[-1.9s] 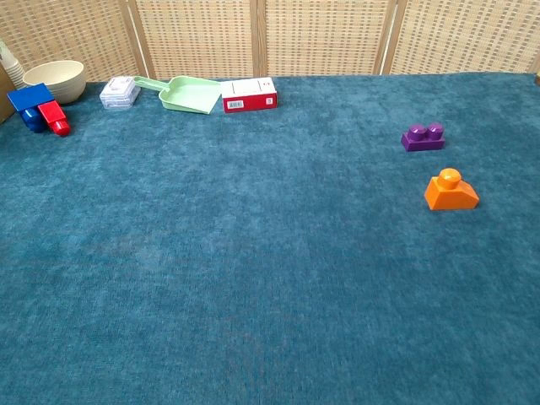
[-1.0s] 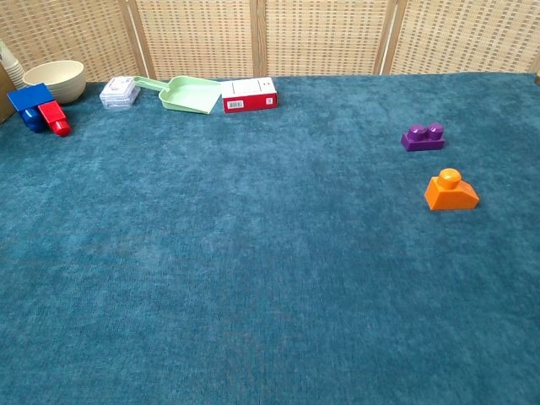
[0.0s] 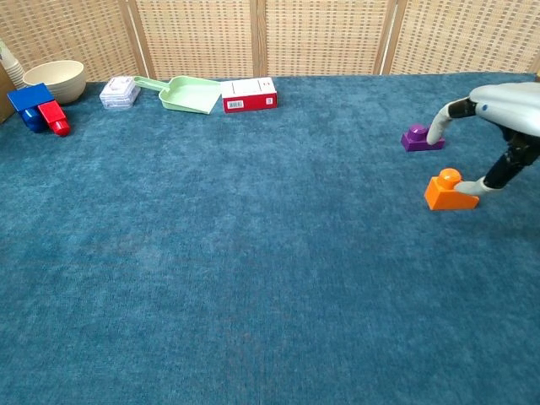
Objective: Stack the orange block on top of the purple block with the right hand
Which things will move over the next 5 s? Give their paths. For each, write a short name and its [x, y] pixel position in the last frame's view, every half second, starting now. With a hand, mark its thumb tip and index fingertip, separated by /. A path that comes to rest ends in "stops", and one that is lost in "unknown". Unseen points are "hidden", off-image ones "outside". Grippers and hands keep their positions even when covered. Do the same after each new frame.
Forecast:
orange block: [451, 191] [451, 191] [451, 191] [451, 191] [451, 188] [429, 142] [419, 117] [420, 112] [422, 113] [426, 114] [429, 115]
robot hand: [456, 187]/[430, 142] [449, 197]/[429, 158] [451, 201]/[433, 167] [447, 203]/[436, 179] [447, 197]/[440, 175] [426, 151]/[418, 125] [414, 127]/[406, 101] [416, 120]/[407, 97] [419, 120]/[408, 99] [424, 121]/[412, 101] [427, 122]/[414, 102]

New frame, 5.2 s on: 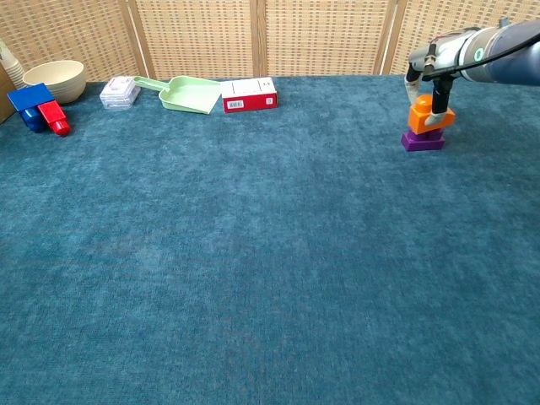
orange block: [429, 116] [431, 118] [433, 121] [436, 124] stops
purple block: [423, 138] [426, 138] [429, 138] [432, 138] stops
robot hand: [427, 122]/[414, 103] [429, 125]/[417, 106] [430, 128]/[418, 110] [434, 131]/[422, 113] [435, 132]/[423, 115] [435, 118]/[421, 91] [471, 85]/[462, 60] outside outside outside outside

